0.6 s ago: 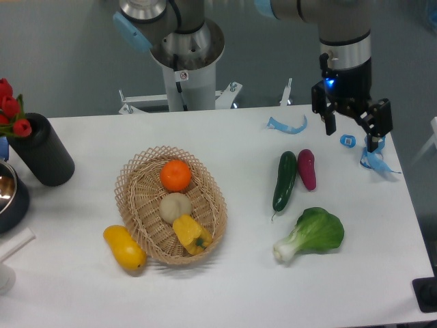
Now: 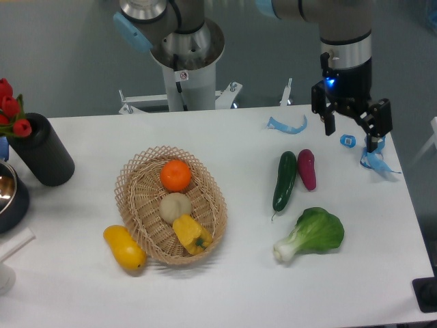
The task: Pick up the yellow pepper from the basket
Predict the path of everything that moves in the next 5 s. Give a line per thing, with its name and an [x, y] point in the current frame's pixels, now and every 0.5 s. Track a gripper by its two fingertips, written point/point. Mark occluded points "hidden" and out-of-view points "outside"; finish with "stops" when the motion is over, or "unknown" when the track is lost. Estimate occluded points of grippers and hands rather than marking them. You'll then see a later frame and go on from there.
gripper: [372, 148]/[333, 133] [355, 158]/[313, 145] [327, 172]/[280, 165] [292, 182]/[248, 182] [243, 203]/[201, 207] [214, 220]/[174, 225] [215, 228]/[177, 235] [214, 227]/[176, 234] [212, 228]/[174, 235] [212, 229]/[175, 236] [200, 235]/[184, 238]

